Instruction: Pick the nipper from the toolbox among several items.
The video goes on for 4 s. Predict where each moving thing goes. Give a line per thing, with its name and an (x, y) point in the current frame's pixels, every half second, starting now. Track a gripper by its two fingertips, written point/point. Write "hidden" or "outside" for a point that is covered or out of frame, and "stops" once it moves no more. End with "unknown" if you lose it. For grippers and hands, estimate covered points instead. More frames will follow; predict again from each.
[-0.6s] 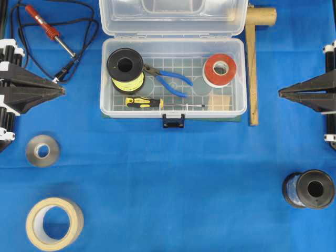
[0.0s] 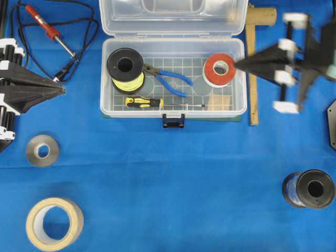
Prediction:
blue-handled nipper: (168, 80) (168, 80) (168, 80) (168, 78) (168, 73) (176, 101) (173, 161) (175, 165) (176, 169)
robot's left gripper: (60, 89)/(60, 93) (60, 89)/(60, 93) (61, 89)/(61, 93) (61, 90)/(61, 93) (62, 86)/(62, 90) (63, 82)/(63, 85) stops
robot's right gripper: (235, 66)/(235, 62) (186, 68)/(192, 40) (176, 81)/(180, 58) (173, 74)/(175, 67) (174, 59)/(176, 51) (186, 99)/(187, 90) (186, 163)/(186, 154) (188, 167)/(188, 159) (199, 168)/(198, 135)

